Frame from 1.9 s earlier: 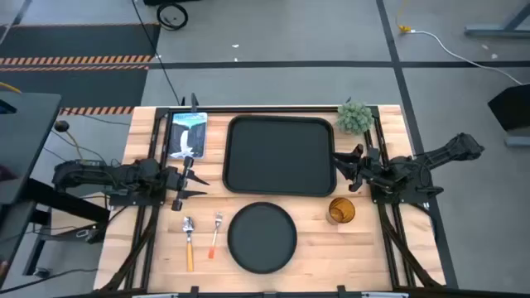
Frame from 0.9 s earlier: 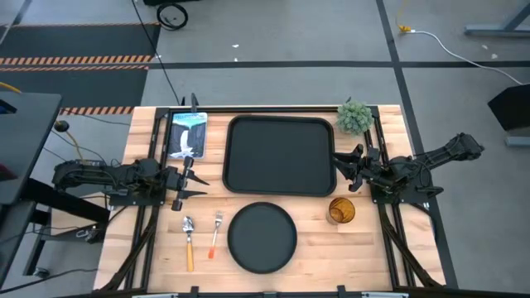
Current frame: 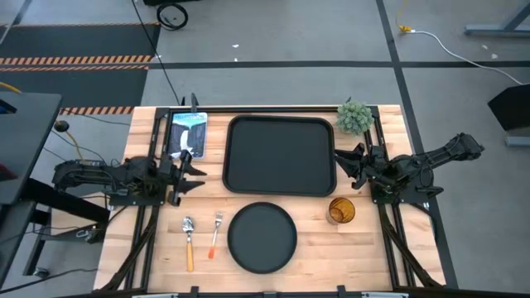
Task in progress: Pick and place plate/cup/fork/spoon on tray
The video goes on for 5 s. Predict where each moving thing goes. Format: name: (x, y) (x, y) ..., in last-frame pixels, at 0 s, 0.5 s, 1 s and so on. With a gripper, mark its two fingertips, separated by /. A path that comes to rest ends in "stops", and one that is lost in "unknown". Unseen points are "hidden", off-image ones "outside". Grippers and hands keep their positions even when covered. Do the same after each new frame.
amber cup: (340, 211) (340, 211) (340, 211) (340, 211) (340, 211) (340, 211) (335, 212) (329, 212) (316, 210) (306, 209) (306, 209)
robot's left gripper: (207, 174)/(205, 182) (201, 148)/(203, 156) (211, 154)/(212, 162) (233, 159)/(235, 167) (253, 160)/(256, 168) (259, 162)/(262, 171) (259, 166)/(261, 174) (258, 176)/(260, 185) (258, 179)/(260, 188) (261, 181)/(264, 188) (275, 183)/(279, 190)
robot's right gripper: (334, 157)/(335, 151) (333, 155)/(335, 148) (326, 165)/(327, 158) (336, 165)/(339, 159) (360, 176)/(364, 170) (364, 195)/(366, 188) (358, 213)/(359, 207) (340, 225)/(341, 219) (328, 224)/(329, 217) (317, 217)/(318, 210) (326, 210)/(327, 203)

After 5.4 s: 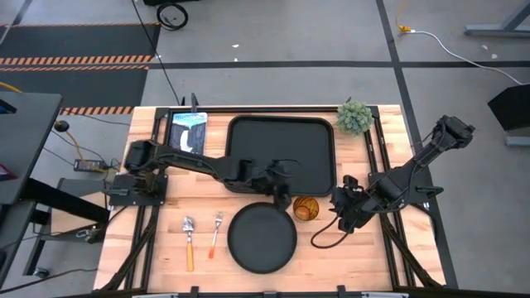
amber cup: (306, 209) (306, 209) (305, 209) (306, 202) (309, 192) (310, 178) (304, 147) (300, 136) stops
robot's left gripper: (290, 188)/(295, 197) (296, 194)/(301, 205) (295, 194)/(298, 202) (295, 197)/(297, 202) (302, 196)/(302, 197) (307, 155)/(307, 156) (301, 123)/(301, 124) (296, 125)/(296, 127) (295, 119)/(298, 125) (288, 127)/(290, 134) (289, 135)/(291, 141)
robot's right gripper: (330, 210)/(331, 203) (332, 209)/(333, 202) (333, 209)/(334, 202) (333, 209)/(334, 202) (333, 209)/(334, 202) (337, 199)/(338, 192) (330, 179)/(333, 172) (323, 171)/(325, 164) stops

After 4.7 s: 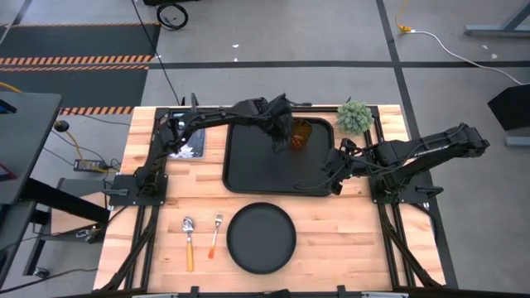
amber cup: (301, 135) (304, 133) (311, 128) stops
robot's left gripper: (286, 135)/(287, 141) (291, 132)/(294, 138) (295, 127)/(298, 132) (299, 121)/(303, 126) (302, 119)/(306, 125) (292, 149)/(293, 153) (257, 195)/(257, 198) (243, 207)/(242, 211) (239, 206)/(240, 210) stops

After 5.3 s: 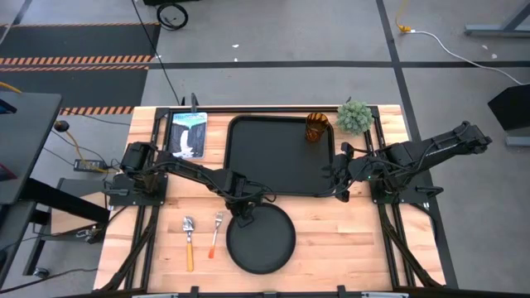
round black plate: (261, 238) (263, 232) (265, 226) (271, 209) (278, 176) (281, 158) (284, 156) (288, 158) (292, 162) stops
robot's left gripper: (240, 211)/(240, 212) (242, 207)/(242, 208) (247, 201)/(247, 201) (253, 182)/(253, 182) (257, 149)/(257, 149) (258, 137)/(258, 137) (265, 133)/(265, 134) (267, 137)/(267, 137) (272, 141)/(272, 141) (273, 140)/(275, 142) (260, 142)/(262, 147)

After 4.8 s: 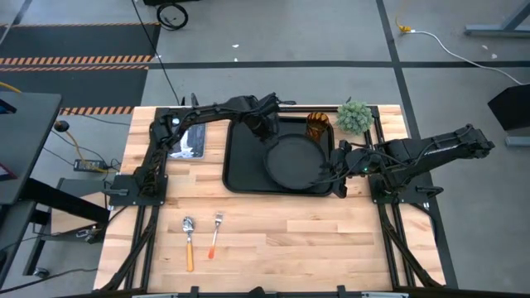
robot's left gripper: (269, 139)/(272, 143) (261, 150)/(262, 154) (266, 159)/(267, 162) (250, 196)/(252, 199) (234, 208)/(237, 212) (220, 217)/(221, 218) (219, 227)/(219, 227) (215, 229)/(218, 230) (214, 232)/(220, 234) (218, 233)/(219, 233) (221, 230)/(222, 230)
robot's right gripper: (319, 175)/(320, 168) (316, 176)/(317, 169) (317, 179)/(317, 172) (313, 177)/(313, 170) (312, 186)/(312, 178) (314, 194)/(313, 186) (315, 196)/(314, 188) stops

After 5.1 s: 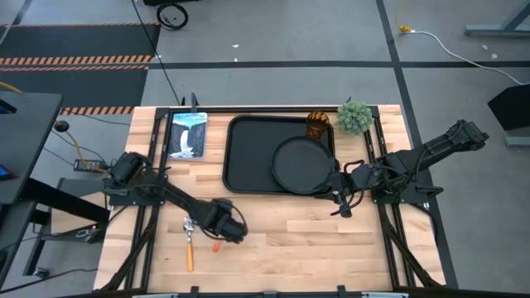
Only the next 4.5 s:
fork with orange handle: (221, 229) (234, 211) (246, 173) (250, 161) stops
robot's left gripper: (223, 229)/(224, 229) (234, 214)/(236, 214) (249, 169)/(250, 170) (252, 160)/(253, 160) (250, 161)/(256, 162) (243, 199)/(249, 201) (218, 222)/(224, 225) (192, 241)/(195, 242) (188, 242)/(193, 243) (186, 247)/(195, 247)

